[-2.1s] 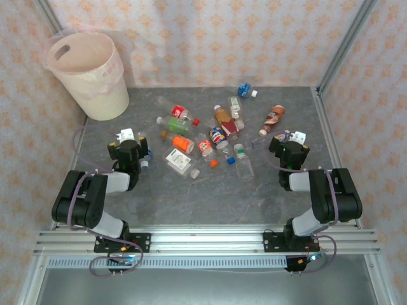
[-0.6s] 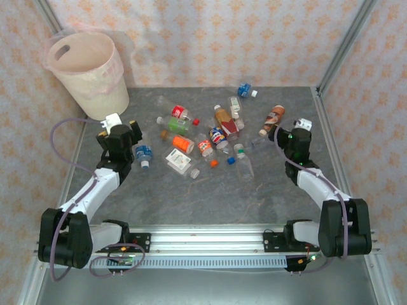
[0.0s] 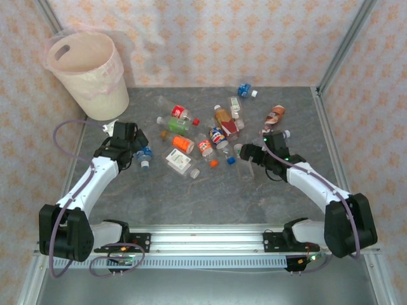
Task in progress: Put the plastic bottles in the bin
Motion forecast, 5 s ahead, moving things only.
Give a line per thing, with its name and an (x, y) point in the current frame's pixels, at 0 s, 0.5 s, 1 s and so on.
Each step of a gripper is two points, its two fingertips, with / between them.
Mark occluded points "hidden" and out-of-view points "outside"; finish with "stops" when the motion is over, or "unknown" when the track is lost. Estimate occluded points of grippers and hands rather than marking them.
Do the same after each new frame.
clear bottle with green-white label: (244, 163) (245, 158) (246, 153) (228, 145) (203, 144) (200, 141) (196, 139) hidden hidden hidden hidden
robot's left gripper: (117, 149)/(138, 137) (127, 149)/(148, 138) (139, 142)/(159, 132) (173, 123)/(191, 116) (190, 122)/(207, 118) (197, 121)/(206, 119) (192, 118)/(201, 116) (123, 63)/(134, 60) (66, 40)/(76, 34) (53, 27)/(63, 21) (75, 49)/(84, 45)
robot's right gripper: (244, 151)/(264, 157) (235, 170)/(255, 170) (244, 166)/(256, 167) (220, 147)/(230, 146) (207, 150)/(214, 147) (202, 146)/(209, 143) (202, 142)/(217, 135) (231, 129)/(252, 131) stops

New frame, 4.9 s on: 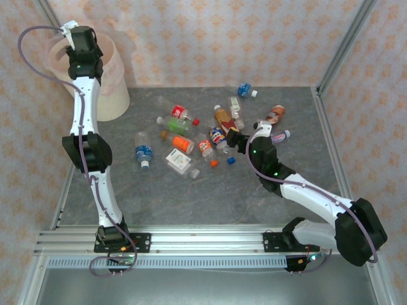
water bottle with blue label: (143, 150) (143, 150) (143, 150) (143, 150) (143, 150) (143, 150) (143, 150) (144, 150) (146, 142) (146, 117) (135, 79)
cream bin with pink liner: (91, 76) (99, 81) (102, 84) stops
robot's left gripper: (73, 48)/(82, 44) (80, 53)/(89, 48) (85, 59)/(99, 49) (83, 61)/(105, 47) (115, 92)/(140, 80) (128, 135)/(151, 128) (133, 151)/(154, 148) (139, 152)/(155, 149) (138, 145)/(152, 142) (141, 122)/(156, 120) (127, 77)/(142, 73)
robot's right gripper: (233, 128)/(255, 132) (233, 129)/(254, 132) (231, 130)/(253, 133) (233, 132)/(255, 136) (235, 139)/(255, 143) (230, 141)/(250, 145) (230, 141)/(250, 145) (230, 141)/(250, 145) (231, 139)/(251, 143) (214, 141)/(232, 139) (205, 136)/(221, 131)

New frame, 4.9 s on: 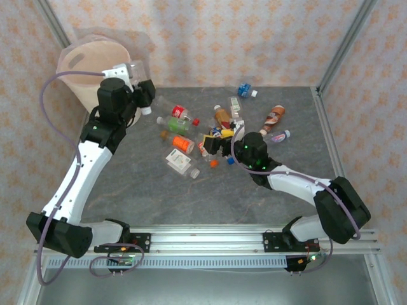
water bottle with blue label: (141, 86) (110, 51) hidden hidden hidden hidden hidden hidden hidden hidden hidden
clear bottle with purple label: (271, 140) (271, 140) (271, 140) (271, 140) (271, 140) (271, 140) (271, 140) (271, 140) (273, 141) (274, 142) (265, 131)
robot's left gripper: (133, 85)/(147, 82) (93, 47)/(109, 40) (60, 53)/(75, 47) (63, 61)/(79, 56) (59, 65)/(82, 58) (63, 55)/(91, 44) (108, 73)/(132, 63) (128, 101)/(147, 90) (130, 109)/(149, 98) (132, 111)/(151, 100) (160, 117)/(178, 110)
robot's right gripper: (205, 136)/(222, 131) (208, 132)/(225, 128) (214, 132)/(232, 128) (217, 132)/(236, 129) (229, 132)/(250, 134) (252, 130)/(271, 141) (260, 132)/(273, 149) (256, 126)/(265, 145) (256, 133)/(262, 150) (260, 142)/(264, 152) (252, 137)/(259, 143)

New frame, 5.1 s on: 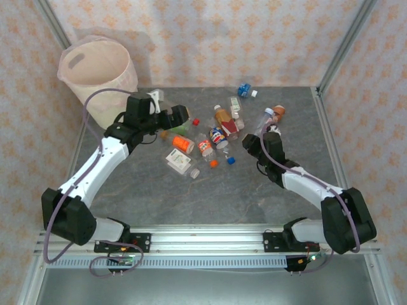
clear bottle with purple label: (262, 128) (226, 126) (212, 125) (210, 124) (203, 120) (181, 106) (149, 83) hidden hidden hidden hidden
robot's left gripper: (167, 119)/(186, 112) (197, 120)/(212, 115) (207, 119)/(224, 115) (211, 119)/(221, 116) (207, 115)/(216, 112) (182, 101)/(194, 99) (148, 84)/(162, 82) (97, 41)/(113, 37) (77, 38)/(91, 32) (90, 56)/(104, 50) (104, 65)/(125, 59)
robot's right gripper: (247, 138)/(254, 142) (218, 142)/(225, 142) (205, 142)/(212, 140) (204, 143)/(212, 140) (208, 144)/(225, 135) (231, 132)/(253, 131) (234, 129)/(256, 133) (238, 125)/(261, 130) (241, 124)/(263, 130) (245, 125)/(267, 130) (245, 125)/(267, 131)

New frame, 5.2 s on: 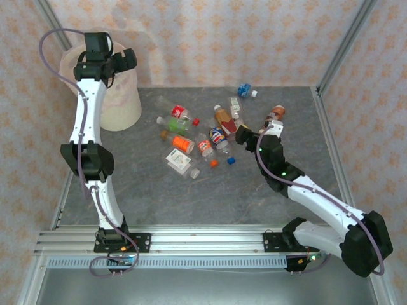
square clear bottle with white label: (181, 163) (181, 163) (181, 163) (181, 163) (181, 162) (181, 162) (176, 162) (164, 156) (153, 150) (144, 101) (135, 52)
orange bottle with gold cap: (179, 142) (179, 142) (179, 142) (179, 142) (179, 142) (179, 142) (178, 142) (178, 144) (177, 146) (174, 148) (171, 151)
robot's left gripper: (106, 64)/(129, 57) (117, 74)/(143, 65) (143, 119)/(167, 109) (162, 163)/(182, 150) (171, 168)/(189, 154) (175, 170)/(191, 157) (172, 173)/(186, 161) (157, 162)/(174, 154) (143, 151)/(161, 144) (147, 121)/(165, 115) (125, 64)/(146, 54)
robot's right gripper: (244, 126)/(266, 132) (240, 130)/(261, 135) (238, 132)/(259, 137) (237, 134)/(258, 139) (236, 136)/(257, 140) (236, 136)/(257, 140) (236, 136)/(257, 140) (234, 135)/(255, 138) (231, 134)/(252, 134) (230, 131)/(251, 131) (230, 131)/(251, 131)

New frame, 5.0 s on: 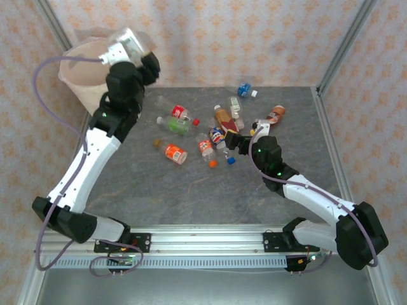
square clear bottle with white label: (135, 52) (125, 56) (115, 61) (108, 67) hidden hidden hidden hidden hidden hidden hidden
orange bottle with gold cap: (171, 151) (167, 155) (164, 159) (160, 163) (157, 165) (157, 165) (159, 164) (161, 163) (160, 164) stops
robot's left gripper: (126, 65)/(146, 55) (72, 44)/(91, 31) (78, 57)/(92, 44) (85, 62)/(102, 46) (86, 65)/(104, 49) (102, 66)/(125, 51) (136, 107)/(158, 95) (138, 160)/(155, 144) (150, 174)/(165, 159) (156, 173)/(167, 163) (156, 172)/(166, 165)

